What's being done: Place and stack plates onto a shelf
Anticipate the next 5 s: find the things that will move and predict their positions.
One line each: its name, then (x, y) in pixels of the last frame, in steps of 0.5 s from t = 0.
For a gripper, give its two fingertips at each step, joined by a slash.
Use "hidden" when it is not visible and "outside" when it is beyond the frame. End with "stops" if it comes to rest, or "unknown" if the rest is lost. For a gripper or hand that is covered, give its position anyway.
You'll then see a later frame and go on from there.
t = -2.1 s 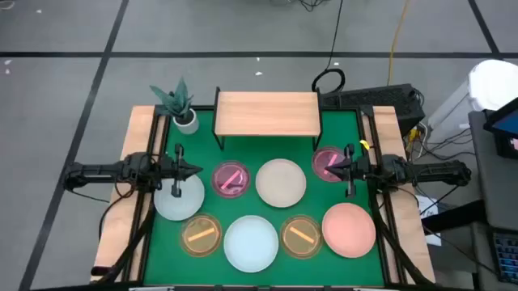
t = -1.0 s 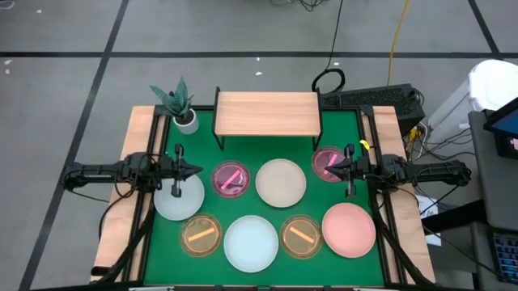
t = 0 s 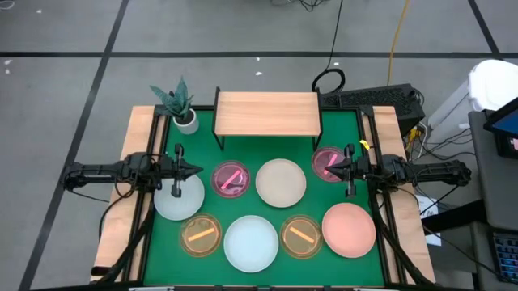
robot's right gripper: (325, 168)/(325, 168) (325, 168)/(325, 168) (325, 168)/(325, 168) (325, 168)/(325, 168) (329, 164)/(329, 164) (325, 153)/(325, 153) (305, 148)/(305, 148) (291, 166)/(291, 166) (289, 191)/(289, 189) (292, 203)/(292, 198) (293, 209)/(291, 202)

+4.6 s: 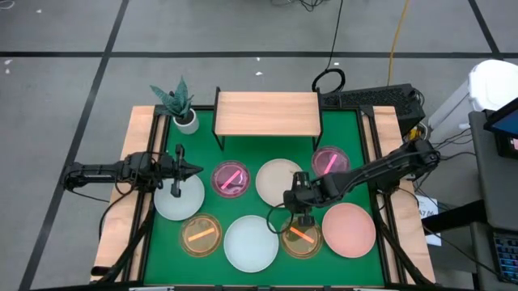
beige plate: (281, 183) (281, 183) (281, 183) (284, 179) (278, 179) (269, 174) (266, 156) (280, 117) (284, 115) (288, 115) (292, 110)
robot's right gripper: (292, 205)/(291, 198) (293, 210)/(292, 202) (295, 207)/(294, 199) (293, 200)/(293, 200) (286, 204)/(286, 203) (276, 202)/(276, 202) (270, 178)/(270, 178) (277, 142)/(278, 142) (285, 133)/(285, 133) stops

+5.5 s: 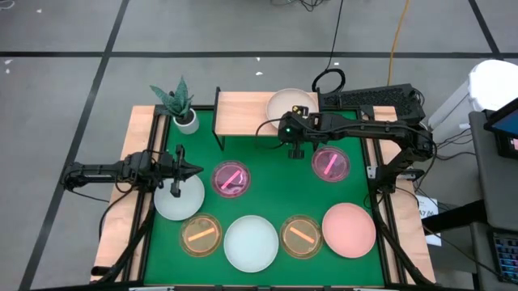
robot's left gripper: (203, 170)/(203, 170) (203, 170)/(203, 170) (203, 170)/(203, 170) (206, 176)/(206, 176) (207, 188)/(207, 188) (202, 215)/(202, 215) (196, 247)/(196, 247) (191, 266)/(191, 266) (199, 256)/(197, 261) (202, 259)/(195, 274) (197, 255)/(190, 270)
robot's right gripper: (288, 133)/(288, 131) (287, 134)/(288, 130) (280, 135)/(282, 125) (278, 158)/(281, 147) (276, 195)/(277, 183) (279, 194)/(280, 184) stops

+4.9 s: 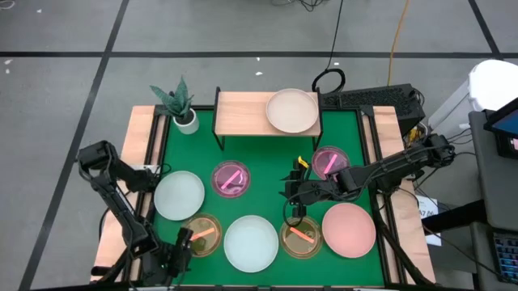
translucent orange plate: (201, 234) (201, 234) (201, 234) (204, 231) (207, 230) (207, 231) (208, 231) (219, 212) (233, 173) (241, 133) (242, 113)
robot's left gripper: (197, 256)/(190, 270) (198, 249)/(193, 262) (195, 252)/(193, 257) (196, 246)/(194, 250) (196, 243)/(195, 247) (195, 246)/(195, 246) (197, 249)/(197, 250) (209, 234)/(209, 234) (223, 189)/(223, 189) (235, 149)/(235, 149) (238, 128)/(238, 128)

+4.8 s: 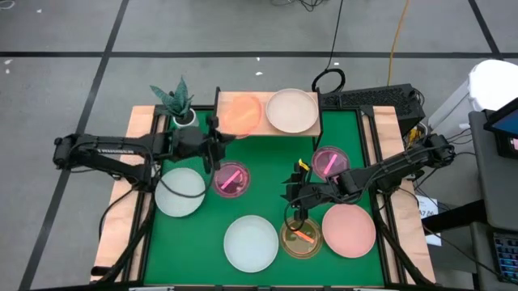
translucent orange plate: (240, 116) (244, 107) (244, 104) (243, 106) (242, 108) stops
robot's left gripper: (236, 135)/(236, 136) (241, 127)/(241, 127) (242, 121)/(242, 121) (242, 125)/(242, 125) (241, 127)/(241, 128) (238, 125)/(238, 126) (238, 124)/(238, 126) (241, 122)/(241, 124) (241, 122)/(242, 128) (237, 135)/(239, 144) (234, 163)/(234, 172)
robot's right gripper: (279, 194)/(280, 183) (279, 194)/(279, 183) (278, 192)/(279, 181) (278, 191)/(279, 180) (279, 191)/(279, 180) (279, 191)/(279, 180) (278, 191)/(279, 180) (278, 191)/(278, 180) (278, 191)/(278, 180) (279, 194)/(280, 184) (292, 220)/(294, 210)

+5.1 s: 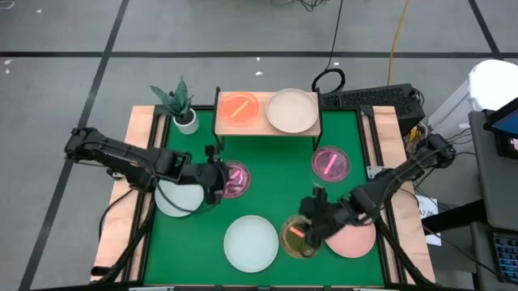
pink plate: (349, 230) (349, 230) (349, 230) (349, 228) (349, 226) (347, 220) (339, 205) (324, 176) (308, 144) (292, 117) (289, 109)
robot's left gripper: (233, 169)/(234, 178) (234, 183)/(233, 192) (234, 185)/(233, 195) (234, 185)/(233, 195) (234, 185)/(233, 194) (234, 185)/(233, 195) (233, 185)/(233, 195) (232, 185)/(232, 194) (232, 185)/(232, 194) (233, 187)/(233, 196) (236, 190)/(236, 199)
robot's right gripper: (296, 227)/(298, 217) (317, 263)/(320, 255) (333, 266)/(335, 258) (335, 256)/(337, 248) (336, 251)/(337, 249) (340, 246)/(340, 245) (333, 226)/(333, 226) (323, 203)/(323, 203) (308, 169)/(308, 169) (293, 139)/(293, 139) (291, 131)/(291, 131)

